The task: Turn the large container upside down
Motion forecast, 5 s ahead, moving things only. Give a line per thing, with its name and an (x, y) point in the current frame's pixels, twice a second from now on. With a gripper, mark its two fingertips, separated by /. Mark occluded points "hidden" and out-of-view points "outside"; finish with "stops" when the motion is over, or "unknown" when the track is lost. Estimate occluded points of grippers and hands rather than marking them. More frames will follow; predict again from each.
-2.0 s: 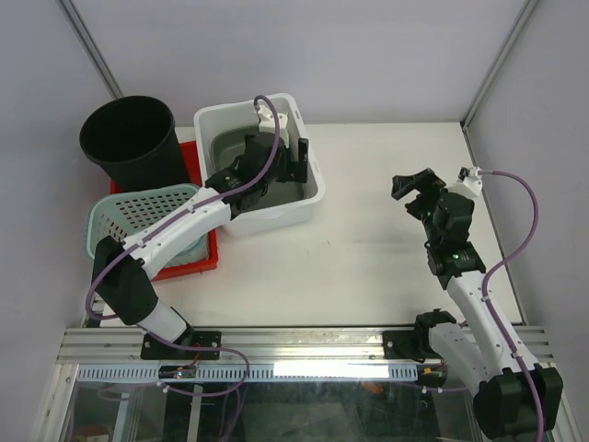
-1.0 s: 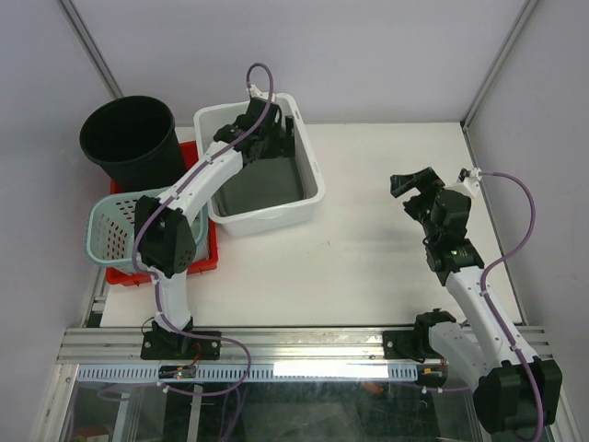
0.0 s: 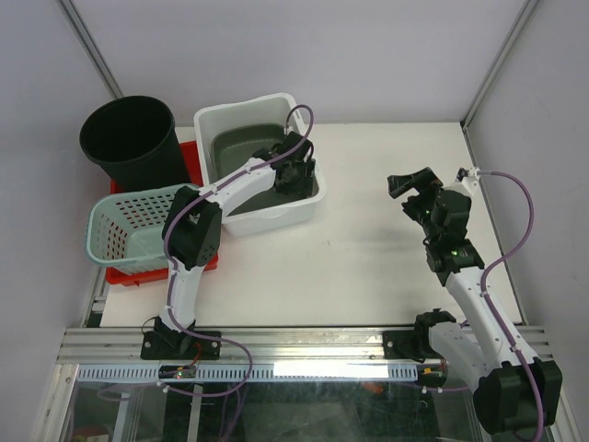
dark gray shallow tray: (259, 168) (257, 167) (262, 164) (265, 158) (274, 150) (281, 143) (302, 135) (345, 125) (395, 165) (387, 157) (372, 147)
robot's left gripper: (287, 193)/(306, 194) (297, 194)/(300, 194) (297, 159)/(300, 159) (296, 143)/(299, 143) (299, 141)/(302, 142) (298, 130)/(301, 130) (309, 121)/(312, 121) (344, 113)/(346, 114) (392, 164)/(394, 164) (373, 151)/(374, 150) (367, 155)/(368, 153)
robot's right gripper: (391, 176)/(410, 195) (391, 177)/(410, 195) (392, 176)/(411, 195) (394, 177)/(413, 194) (364, 170)/(383, 183) (319, 178)/(323, 181) (309, 160)/(311, 161) (335, 154)/(337, 156) (420, 192)/(425, 196) (443, 212)/(450, 218) (435, 208)/(447, 217)

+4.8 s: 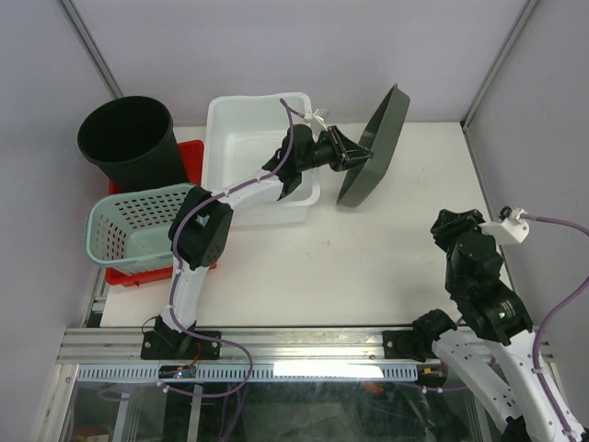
dark gray shallow tray: (374, 147) (367, 147) (363, 147) (360, 149) (359, 151) (359, 155) (389, 180) (415, 201) (417, 203) (415, 202) (397, 159)
robot's left gripper: (370, 155)/(371, 153) (360, 153)/(361, 151) (358, 155)/(359, 153) (357, 156)/(358, 154) (357, 158)/(358, 157) (359, 167)/(360, 166) (359, 181)/(365, 168) (367, 178)/(380, 164) (334, 177)/(354, 176) (318, 189)/(341, 190) (321, 189)/(343, 191)
robot's right gripper: (444, 210)/(452, 217) (390, 180)/(418, 198) (387, 101)/(416, 122) (365, 128)/(391, 134) (371, 136)/(390, 138) (381, 144)/(382, 144) (428, 180)/(429, 180) (439, 201)/(472, 205) (372, 183)/(399, 193) (363, 200)/(368, 202) (367, 145)/(368, 146)

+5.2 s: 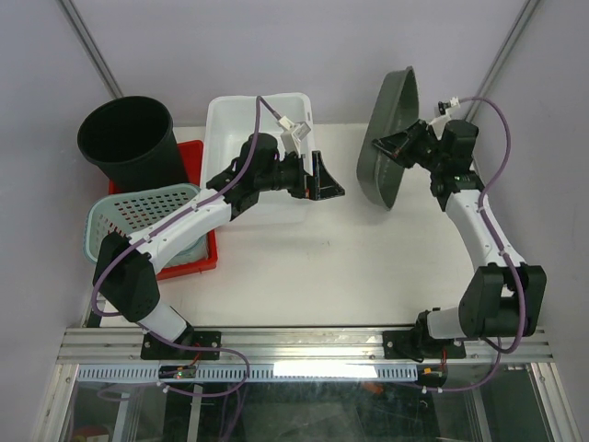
dark gray shallow tray: (388, 138) (387, 164) (410, 174) (423, 181) (423, 181) (423, 181) (420, 161) (420, 161) (427, 157) stops
robot's left gripper: (324, 188)/(344, 191) (328, 189)/(346, 192) (333, 192)/(350, 195) (335, 196)/(352, 198) (313, 201)/(333, 209) (306, 203)/(328, 211) (301, 195)/(325, 204) (293, 175)/(321, 186) (289, 173)/(318, 182) (296, 150)/(328, 154) (310, 175)/(327, 179)
robot's right gripper: (373, 142)/(374, 142) (392, 163)/(392, 164) (427, 176)/(426, 183) (445, 203)/(459, 222) (385, 226)/(404, 241) (388, 212)/(406, 225) (354, 172)/(371, 183) (364, 179)/(372, 182) (369, 182)/(377, 185) (406, 194)/(429, 209) (410, 197)/(433, 214)

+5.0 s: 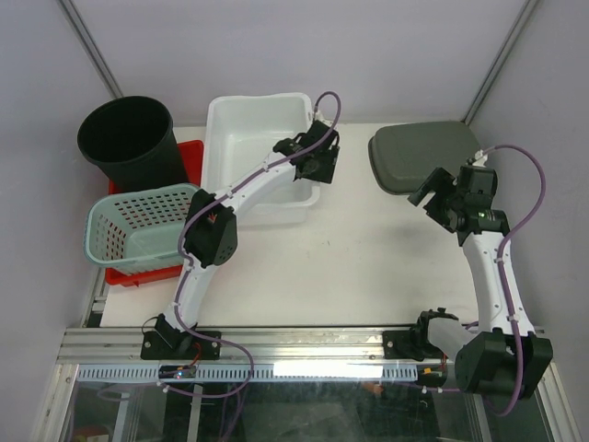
large white plastic tub: (260, 159) (302, 161) (323, 175) (348, 197) (361, 206) (372, 225) (382, 227) (390, 220) (395, 218) (402, 221) (416, 238)
robot's left gripper: (311, 175)/(327, 179) (343, 184)/(350, 186) (343, 174)/(349, 174) (343, 190)/(347, 189) (347, 192)/(350, 189) (346, 202)/(347, 197) (344, 209)/(343, 205) (349, 209)/(347, 205) (353, 203)/(352, 199) (367, 202)/(366, 196) (385, 218)/(385, 211)
robot's right gripper: (411, 197)/(433, 214) (412, 192)/(435, 209) (426, 186)/(449, 205) (483, 179)/(504, 204) (490, 180)/(512, 206) (491, 180)/(513, 206) (494, 179)/(516, 205) (473, 171)/(501, 189) (480, 154)/(513, 169) (483, 143)/(515, 159) (492, 141)/(524, 159)

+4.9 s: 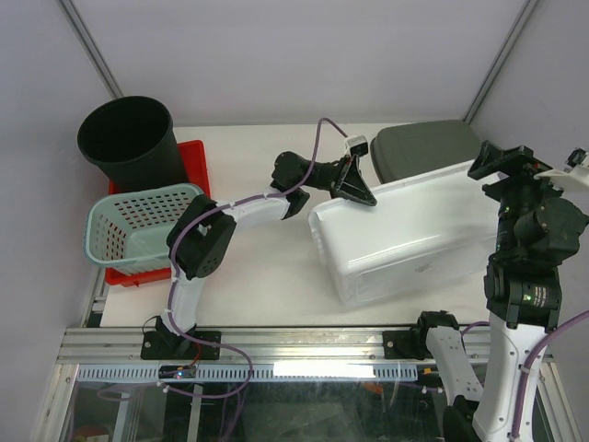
large white plastic tub: (411, 232) (427, 254) (428, 234) (421, 229) (412, 229) (405, 229) (398, 231) (399, 234) (406, 238) (409, 250) (411, 262)
robot's left gripper: (378, 209)/(377, 203) (400, 220)/(401, 213) (396, 202)/(398, 192) (373, 204)/(382, 173) (363, 205)/(374, 179) (352, 200)/(371, 182) (319, 187)/(346, 180) (289, 152)/(320, 150) (283, 203)/(316, 207) (290, 235)/(321, 242) (313, 229)/(342, 236)
robot's right gripper: (488, 140)/(520, 157) (499, 143)/(530, 162) (497, 146)/(528, 166) (497, 147)/(528, 166) (493, 147)/(524, 167) (486, 150)/(515, 169) (452, 176)/(480, 191) (430, 168)/(456, 183) (412, 131)/(444, 139) (432, 171)/(463, 174) (456, 184)/(491, 194)

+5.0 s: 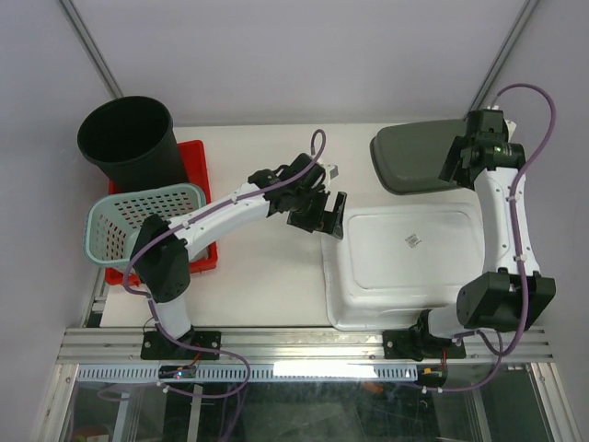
large white plastic tub: (411, 262) (411, 262) (445, 264) (450, 264) (450, 264) (461, 263) stops
light teal perforated basket: (146, 228) (146, 228) (146, 228) (146, 228) (146, 228) (146, 228) (146, 228) (150, 228) (149, 222) (169, 187) (282, 163)
black round bucket: (133, 147) (133, 147) (133, 147) (133, 147) (133, 147) (133, 147) (133, 147) (133, 147) (133, 147) (139, 145) (154, 141)
robot's left gripper: (313, 230)/(342, 237) (332, 237)/(359, 241) (368, 222)/(391, 223) (263, 126)/(292, 120) (192, 160)/(226, 148) (165, 197)/(202, 186) (190, 223)/(222, 219) (201, 218)/(219, 215) (203, 210)/(208, 209) (204, 170)/(210, 169) (275, 146)/(278, 145)
robot's right gripper: (455, 181)/(490, 193) (443, 175)/(473, 194) (443, 170)/(473, 190) (356, 206)/(382, 211) (346, 239)/(365, 239) (363, 244)/(381, 243) (343, 219)/(364, 220) (349, 215)/(370, 215) (348, 213)/(371, 214) (338, 191)/(360, 190) (364, 179)/(390, 179)

